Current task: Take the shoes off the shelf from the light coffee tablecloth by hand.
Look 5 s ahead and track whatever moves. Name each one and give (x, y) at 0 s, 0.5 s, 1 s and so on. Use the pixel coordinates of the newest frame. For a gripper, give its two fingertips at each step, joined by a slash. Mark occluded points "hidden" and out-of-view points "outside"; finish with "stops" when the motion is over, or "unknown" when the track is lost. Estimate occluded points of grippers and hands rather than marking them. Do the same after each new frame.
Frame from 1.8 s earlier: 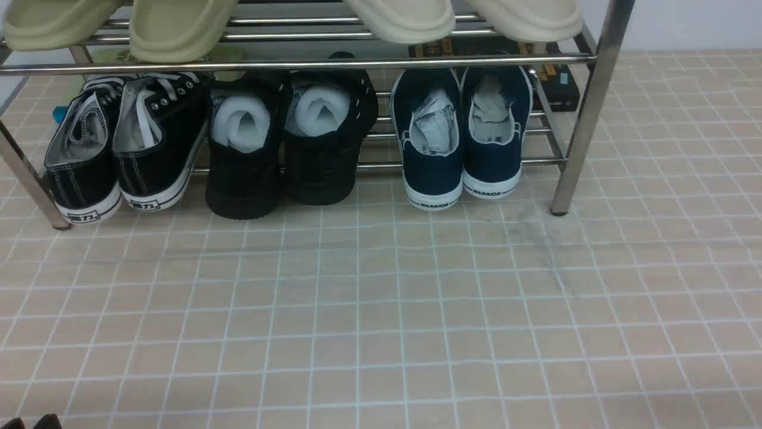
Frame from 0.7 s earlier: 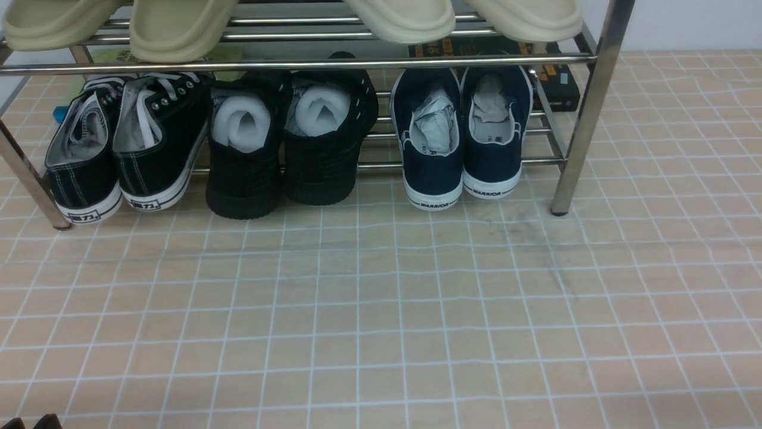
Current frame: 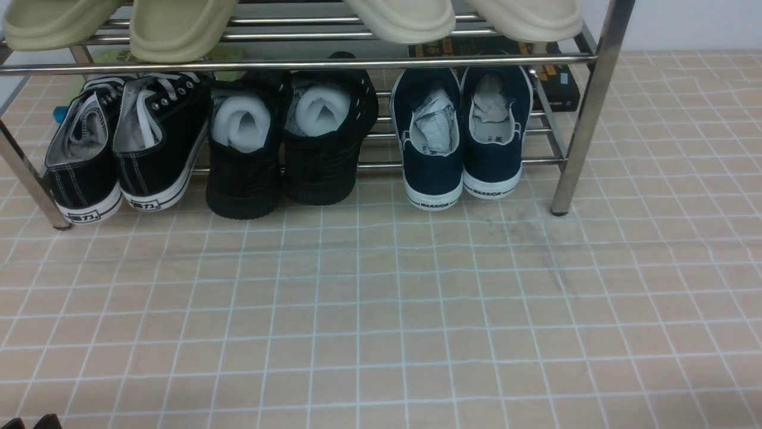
navy slip-on shoe: (427, 138) (427, 138) (427, 138) (427, 138) (427, 138) (427, 138) (426, 135) (425, 130) (423, 135) (454, 253) (424, 296)
robot's right gripper: outside outside outside (514, 246)/(515, 245) (413, 162)/(418, 160) (401, 140)/(429, 131) (395, 162)/(415, 155) (416, 142)/(421, 141) (385, 118)/(390, 117) (436, 235)/(441, 233) (386, 316)/(391, 314)

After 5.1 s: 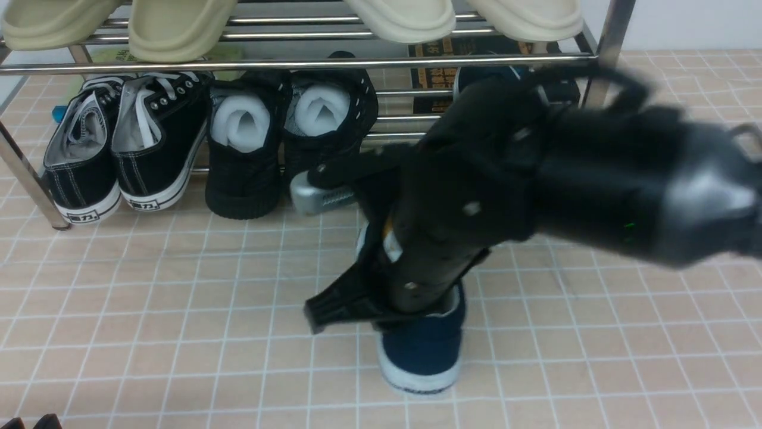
navy slip-on shoe: (414, 299) (394, 319) (419, 293) (424, 297) (428, 306) (431, 313) stops
navy slip-on shoe: (498, 131) (498, 131) (498, 131) (498, 131) (498, 131) (498, 131) (498, 131) (498, 131) (497, 135) (549, 182) (546, 258)
robot's right gripper: (376, 316)/(381, 314) (350, 342)/(355, 340) (379, 317)/(384, 315) (393, 314)/(401, 311) (383, 329)/(417, 316) (451, 198)/(451, 198) (483, 138)/(509, 133) (467, 147)/(496, 139) (484, 152)/(488, 150) (531, 176)/(536, 174) (523, 281)/(528, 280)

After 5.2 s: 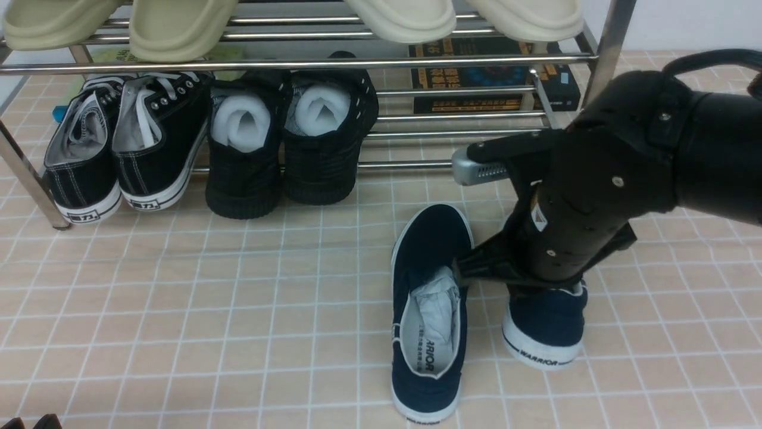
navy slip-on shoe: (545, 284) (542, 253) (532, 264) (522, 279) (522, 286) (509, 297) stops
robot's right gripper: (515, 286)/(520, 285) (522, 264)/(527, 262) (504, 273)/(509, 272) (486, 292)/(491, 291) (490, 302)/(497, 301) (444, 294)/(486, 287) (537, 205)/(557, 194) outside outside outside outside

